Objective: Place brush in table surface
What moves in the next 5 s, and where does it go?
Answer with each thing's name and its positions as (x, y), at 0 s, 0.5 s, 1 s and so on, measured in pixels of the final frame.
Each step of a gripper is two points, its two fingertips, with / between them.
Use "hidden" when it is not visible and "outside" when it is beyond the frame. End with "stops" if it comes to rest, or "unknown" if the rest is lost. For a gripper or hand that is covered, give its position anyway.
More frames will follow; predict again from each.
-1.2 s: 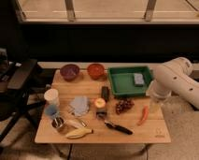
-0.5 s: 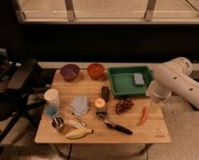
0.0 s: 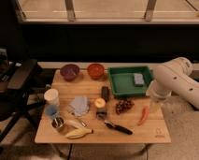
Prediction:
black-handled brush: (114, 123) (114, 123) (114, 123) (114, 123) (114, 123) (114, 123) (114, 123) (113, 125) (111, 129) (111, 124) (112, 114)
robot's right gripper: (153, 113)/(148, 95) (145, 115)/(137, 97) (125, 122)/(115, 104) (122, 125)/(113, 106) (120, 128)/(116, 110) (121, 131)/(122, 115) (121, 133)/(122, 118) (115, 139)/(116, 123) (113, 135)/(113, 131) (112, 132)/(112, 130) (116, 118)/(116, 116)

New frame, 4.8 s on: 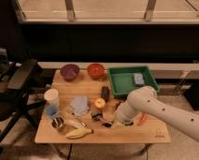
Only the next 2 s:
black-handled brush: (112, 120) (113, 105) (114, 104) (113, 115) (112, 125)
robot's right gripper: (114, 125)/(114, 123) (120, 108)/(120, 107) (120, 107)/(120, 105) (119, 120)/(119, 119) (116, 130)/(116, 128)

